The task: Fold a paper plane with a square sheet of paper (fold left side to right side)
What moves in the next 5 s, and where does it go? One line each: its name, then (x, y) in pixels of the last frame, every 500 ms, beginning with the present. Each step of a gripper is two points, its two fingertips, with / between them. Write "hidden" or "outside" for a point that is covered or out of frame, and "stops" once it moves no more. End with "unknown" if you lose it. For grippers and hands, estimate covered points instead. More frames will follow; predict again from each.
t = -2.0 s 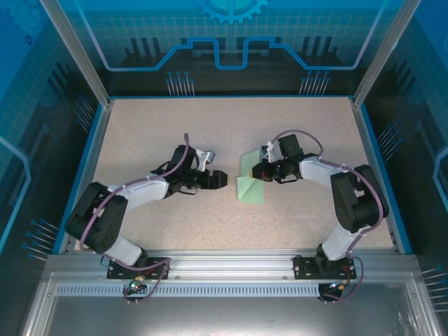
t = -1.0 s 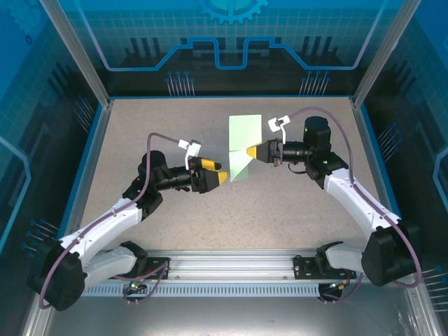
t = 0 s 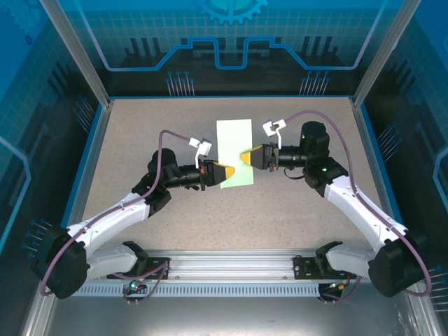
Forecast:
light green paper sheet: (235, 153) (220, 158) (204, 155) (217, 167) (222, 182) (224, 181) (225, 181) (225, 181) (225, 181) (225, 181) (229, 181)
robot's left gripper: (234, 170)/(234, 170) (218, 173)/(218, 173) (196, 171)/(196, 171) (208, 180)/(208, 180) (218, 191)/(223, 195) (236, 190)/(251, 196) (240, 179)/(261, 180) (217, 161)/(232, 156) (205, 172)/(218, 163) (208, 177)/(220, 170) (217, 184)/(221, 181)
robot's right gripper: (242, 157)/(243, 155) (282, 164)/(295, 167) (292, 171)/(312, 177) (293, 173)/(315, 179) (295, 178)/(317, 185) (296, 182)/(319, 189) (294, 178)/(316, 185) (277, 178)/(299, 183) (246, 169)/(267, 171) (235, 170)/(252, 172) (235, 170)/(251, 171)

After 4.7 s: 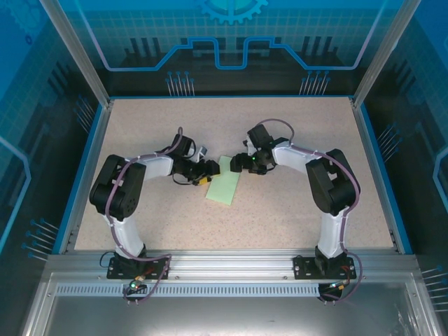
light green paper sheet: (225, 181) (232, 182) (234, 184) (234, 185) (234, 185) (232, 186) stops
robot's left gripper: (211, 180)/(220, 175) (221, 186)/(223, 185) (224, 190)/(224, 190) (226, 189)/(226, 189) (226, 189)/(226, 189) (221, 193)/(226, 191) (219, 174)/(223, 173) (235, 178)/(238, 177) (233, 183)/(236, 182) stops
robot's right gripper: (233, 170)/(249, 171) (242, 171)/(257, 172) (240, 205)/(253, 193) (229, 216)/(237, 197) (225, 204)/(229, 195) (229, 206)/(229, 206) (229, 206)/(229, 206) (230, 207)/(230, 207) (232, 200)/(232, 200) (237, 198)/(237, 198) (238, 195)/(238, 195)

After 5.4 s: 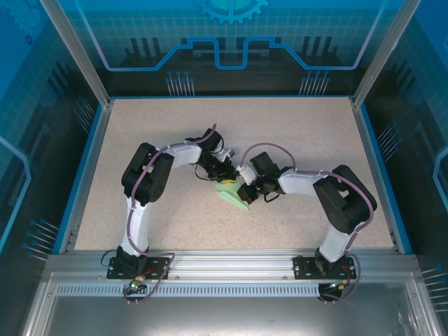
robot's left gripper: (234, 183)/(236, 182) (234, 183)/(236, 182) (234, 183)/(236, 182) (234, 183)/(236, 182) (234, 183)/(236, 182) (234, 183)/(236, 182) (234, 183)/(236, 182) (234, 183)/(236, 182) (234, 183)/(237, 182) (230, 175)/(237, 174) (222, 181)/(224, 180)

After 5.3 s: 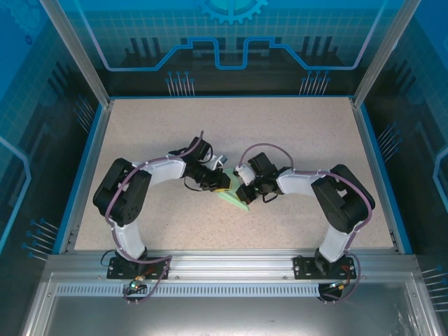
robot's left gripper: (228, 189)/(231, 189) (228, 195)/(231, 194) (227, 197)/(230, 197) (227, 197)/(229, 197) (227, 197)/(229, 197) (227, 197)/(229, 197) (228, 197)/(229, 197) (228, 197)/(229, 197) (227, 197)/(230, 197) (233, 196)/(236, 196) (237, 203)/(239, 203)
robot's right gripper: (238, 196)/(238, 196) (238, 195)/(238, 195) (238, 195)/(238, 195) (240, 187)/(245, 184) (237, 209)/(240, 208) (238, 209)/(241, 208) (241, 210)/(244, 210) (245, 207)/(245, 207) stops

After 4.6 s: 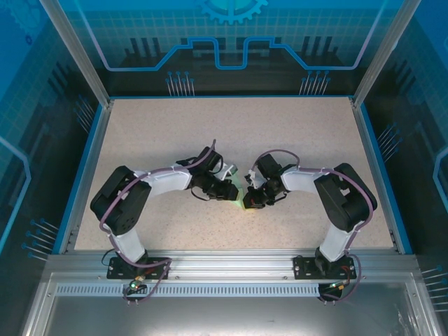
robot's left gripper: (235, 199)/(238, 199) (237, 205)/(239, 205) (238, 205)/(241, 205) (237, 205)/(239, 205) (229, 200)/(231, 200) (212, 193)/(217, 193) (210, 193)/(220, 189) (224, 189)/(228, 187) (225, 188)/(228, 186) (225, 187)/(228, 185) (217, 184)/(224, 179)
robot's right gripper: (245, 208)/(245, 208) (245, 208)/(245, 208) (245, 208)/(245, 208) (245, 208)/(245, 208) (245, 208)/(245, 208) (245, 207)/(246, 207) (252, 192)/(260, 189) (241, 205)/(249, 197) (237, 203)/(245, 195) (240, 201)/(244, 197) (240, 199)/(241, 198)

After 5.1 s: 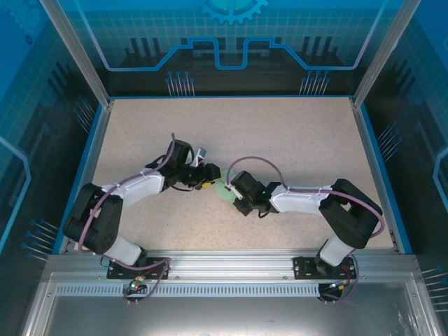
robot's left gripper: (214, 182)/(222, 177) (210, 191)/(218, 185) (214, 192)/(219, 188) (217, 196)/(223, 191) (223, 191)/(229, 187) (224, 191)/(230, 187) (224, 191)/(230, 187) (224, 191)/(230, 187) (224, 191)/(230, 187) (223, 191)/(229, 187) (229, 181)/(233, 179)

